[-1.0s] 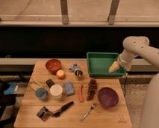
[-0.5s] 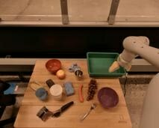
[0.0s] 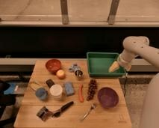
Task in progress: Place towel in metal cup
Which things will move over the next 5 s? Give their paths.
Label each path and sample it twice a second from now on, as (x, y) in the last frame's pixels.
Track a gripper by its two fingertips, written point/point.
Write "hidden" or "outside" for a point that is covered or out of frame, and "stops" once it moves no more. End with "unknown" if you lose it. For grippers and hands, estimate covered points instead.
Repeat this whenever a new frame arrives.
robot's right gripper: (112, 71)/(128, 70) (112, 71)/(128, 70) (109, 67)/(124, 65) (95, 63)/(108, 57) (91, 63)/(103, 56) (89, 63)/(101, 57) (79, 61)/(89, 54) (75, 60)/(85, 53) (73, 62)/(84, 55) (72, 67)/(82, 60) (72, 70)/(81, 65)

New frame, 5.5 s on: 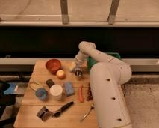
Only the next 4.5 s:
small blue-grey towel: (76, 69) (73, 69) (72, 68) (73, 66) (75, 63) (76, 64) (77, 67) (79, 73) stops
robot's right gripper: (72, 70)/(80, 66) (75, 68)/(77, 67) (77, 67)/(77, 66) (77, 63)/(77, 63) (77, 60)/(78, 59) (78, 58)/(79, 58) (79, 63)/(80, 63) (81, 68)/(82, 67) (79, 71)/(84, 68) (76, 68)/(88, 62)

